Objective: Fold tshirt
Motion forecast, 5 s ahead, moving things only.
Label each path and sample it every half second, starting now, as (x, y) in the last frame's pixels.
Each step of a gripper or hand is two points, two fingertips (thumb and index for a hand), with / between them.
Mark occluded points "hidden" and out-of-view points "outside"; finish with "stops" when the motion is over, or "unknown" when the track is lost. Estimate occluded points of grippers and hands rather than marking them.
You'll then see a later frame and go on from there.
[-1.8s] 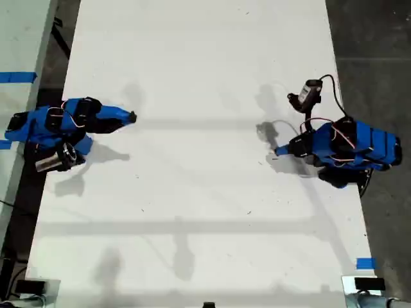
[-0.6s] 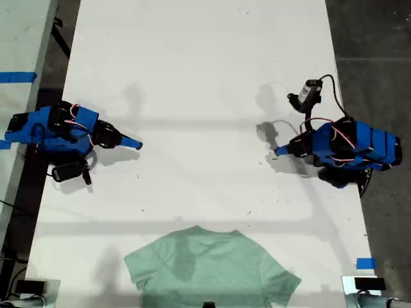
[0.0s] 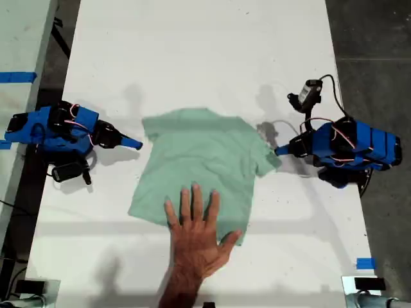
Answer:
mint green t-shirt: (200, 171) (206, 171) (206, 171) (206, 171) (206, 171) (206, 171) (206, 171) (206, 171) (206, 171) (210, 171) (214, 170)
human hand: (240, 232)/(215, 192) (268, 307)/(250, 262) outside outside outside outside outside outside outside outside outside
robot's left gripper: (138, 147)/(139, 147) (138, 147)/(139, 147) (138, 147)/(139, 147) (138, 145)/(139, 145) (138, 146)/(143, 142) (138, 140)/(138, 140) (123, 113)/(123, 113) (123, 103)/(123, 103) (124, 104)/(124, 104) (128, 106)/(129, 106) (130, 106)/(130, 106)
robot's right gripper: (279, 150)/(278, 151) (279, 150)/(278, 151) (279, 150)/(278, 151) (279, 150)/(278, 151) (279, 154)/(279, 154) (288, 148)/(288, 148) (295, 123)/(295, 123) (292, 116)/(284, 116) (287, 136)/(274, 137) (288, 140)/(275, 141) (285, 138)/(284, 139)

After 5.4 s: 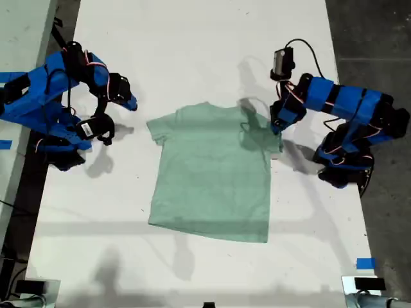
mint green t-shirt: (214, 170) (208, 172) (206, 173) (206, 173) (206, 173) (198, 169) (190, 164) (192, 166) (194, 167) stops
robot's left gripper: (132, 107)/(132, 107) (132, 108)/(132, 108) (133, 109)/(136, 109) (138, 112)/(149, 112) (145, 120)/(157, 121) (150, 126)/(152, 126) (135, 118)/(136, 118) (164, 114)/(164, 114) (193, 122)/(193, 122) (173, 110)/(188, 112) (140, 146)/(153, 148)
robot's right gripper: (280, 129)/(279, 129) (236, 131)/(235, 131) (223, 137)/(204, 143) (251, 121)/(235, 126) (261, 122)/(245, 126) (265, 123)/(250, 127) (266, 125)/(252, 129) (267, 126)/(253, 129) (268, 128)/(254, 131) (268, 129)/(253, 133) (265, 159)/(250, 165)

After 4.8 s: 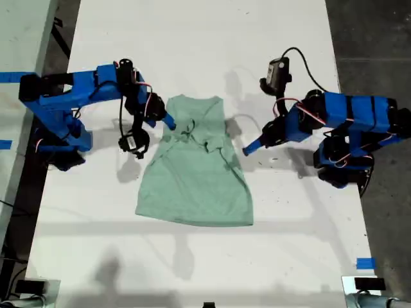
robot's left gripper: (154, 125)/(167, 127) (140, 162)/(153, 163) (141, 164)/(154, 166) (141, 165)/(153, 167) (140, 165)/(153, 167) (140, 166)/(152, 168) (140, 167)/(152, 168) (140, 167)/(152, 168) (137, 173)/(150, 175) (138, 183)/(151, 186) (148, 193)/(148, 193)
robot's right gripper: (266, 144)/(251, 150) (264, 180)/(249, 186) (262, 194)/(250, 199) (256, 197)/(249, 199) (250, 199)/(250, 199) (249, 197)/(249, 197) (221, 197)/(219, 198) (222, 193)/(208, 201) (233, 184)/(219, 192) (233, 184)/(220, 192) (237, 185)/(224, 193)

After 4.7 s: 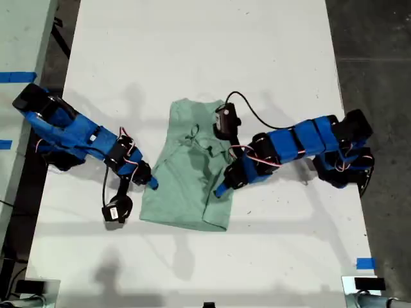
mint green t-shirt: (192, 168) (187, 168) (181, 168) (186, 168) (186, 168) (185, 168) (185, 168) (185, 168) (187, 167) (188, 166) (191, 164)
robot's left gripper: (141, 185)/(151, 187) (142, 189)/(142, 189) (141, 182)/(142, 182) (170, 192)/(177, 195) (156, 183)/(171, 188) (137, 193)/(151, 198) (128, 206)/(142, 211) (132, 213)/(144, 219) (150, 221)/(156, 224) (155, 222)/(155, 222) (170, 227)/(170, 227)
robot's right gripper: (234, 184)/(221, 192) (237, 185)/(224, 193) (236, 186)/(223, 193) (236, 189)/(224, 196) (237, 189)/(224, 197) (228, 196)/(215, 204) (211, 212)/(198, 220) (205, 216)/(193, 224) (202, 225)/(193, 231) (204, 228)/(203, 228) (222, 226)/(222, 227)

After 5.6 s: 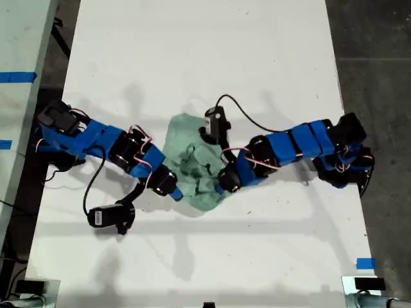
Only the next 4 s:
mint green t-shirt: (195, 162) (197, 156) (200, 149) (201, 146) stops
robot's left gripper: (178, 200)/(178, 200) (186, 152)/(187, 152) (174, 106)/(184, 106) (136, 83)/(147, 79) (138, 138)/(138, 138) (137, 146)/(138, 145) stops
robot's right gripper: (220, 190)/(219, 191) (224, 144)/(223, 145) (234, 105)/(223, 108) (288, 79)/(271, 78) (285, 138)/(285, 138) (255, 132)/(255, 132) (205, 155)/(205, 155) (229, 87)/(229, 87) (270, 94)/(269, 94)

